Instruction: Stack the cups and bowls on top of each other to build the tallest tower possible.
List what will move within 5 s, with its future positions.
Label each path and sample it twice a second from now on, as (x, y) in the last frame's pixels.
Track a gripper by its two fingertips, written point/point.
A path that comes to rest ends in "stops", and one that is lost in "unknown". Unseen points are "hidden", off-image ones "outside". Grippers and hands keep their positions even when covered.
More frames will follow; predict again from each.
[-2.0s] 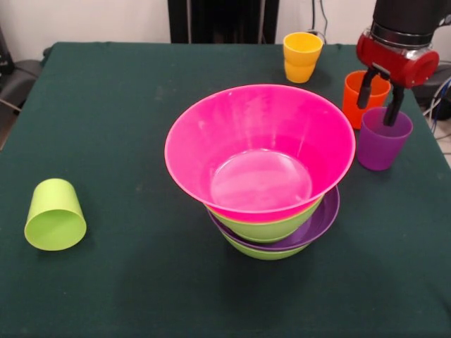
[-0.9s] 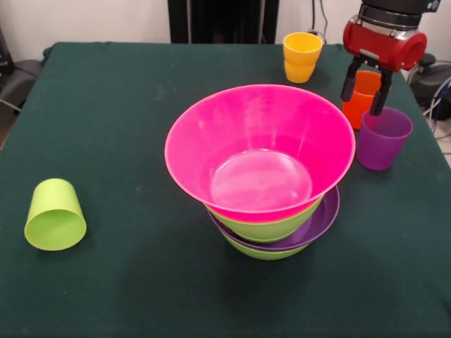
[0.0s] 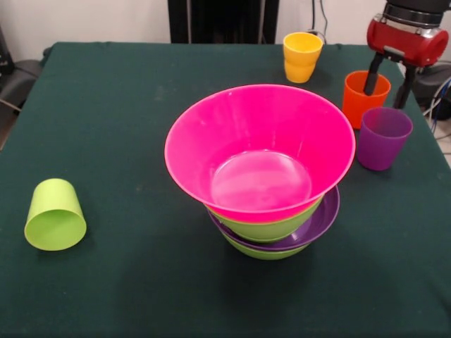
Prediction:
purple cup: (383, 138) (383, 138) (383, 138) (383, 138) (386, 129) (387, 127) (378, 133) (372, 131) (372, 130) (401, 110) (426, 77)
orange cup: (364, 99) (364, 99) (364, 99) (368, 97) (370, 94) (357, 84) (342, 78) (335, 80) stops
gripper: (393, 106)/(371, 96) (401, 107)/(378, 97) (384, 118)/(363, 108) (384, 120)/(364, 110) (402, 118)/(382, 108) (396, 122)/(377, 111) (383, 127)/(365, 116) (354, 123)/(354, 123) (352, 122)/(352, 122) (372, 106)/(372, 106) (406, 81)/(406, 81)

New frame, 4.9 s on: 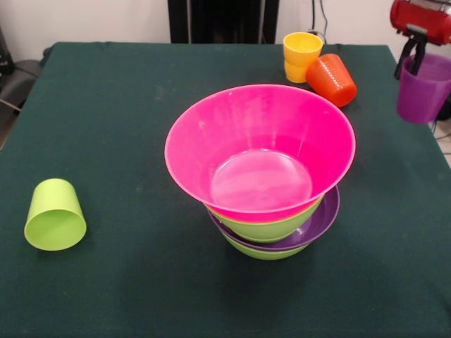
purple cup: (425, 87) (430, 37) (433, 1) (404, 1) (370, 3) (349, 9) (344, 14) (345, 17) (344, 22) (337, 28) (334, 34)
gripper: (406, 80)/(406, 80) (418, 28)/(418, 28) outside outside outside outside (323, 1)/(323, 1) (325, 0)/(325, 0) (322, 7)/(322, 7) (317, 15)/(317, 15) (312, 23)/(312, 23)

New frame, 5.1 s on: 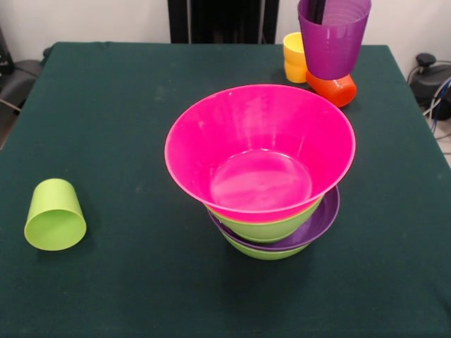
purple cup: (333, 35) (330, 41) (316, 49) (300, 58) (304, 62) (293, 80) (282, 97) (281, 104) (281, 109) (275, 125) (271, 131)
gripper: (311, 25)/(311, 25) (310, 31)/(310, 31) (294, 43)/(294, 43) (277, 53)/(277, 53) (281, 57)/(281, 57) (270, 75)/(270, 75) (257, 94)/(257, 94) (258, 98)/(258, 98) (260, 106)/(260, 106) (254, 120)/(254, 120) (250, 127)/(250, 127)

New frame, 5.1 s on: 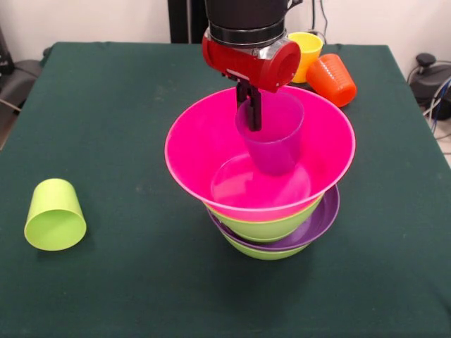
purple cup: (271, 132) (278, 135) (268, 144) (264, 149) stops
gripper: (251, 127)/(251, 127) (255, 132)/(255, 132) (255, 131)/(251, 130) (265, 137)/(238, 125) (264, 137)/(237, 125) (262, 126)/(235, 114) (260, 101)/(231, 89) (259, 64)/(227, 53) (287, 7)/outside outside outside

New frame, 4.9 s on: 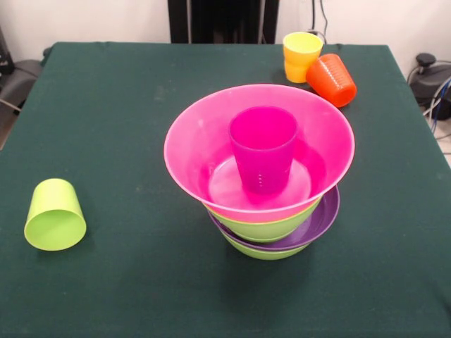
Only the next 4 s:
gripper: outside (361, 1)/outside (348, 26)/(314, 20) (334, 40)/(302, 34) (325, 39)/(296, 32) (329, 52)/(302, 46) (328, 67)/(304, 60) (326, 61)/(304, 53) (335, 56)/(314, 48)

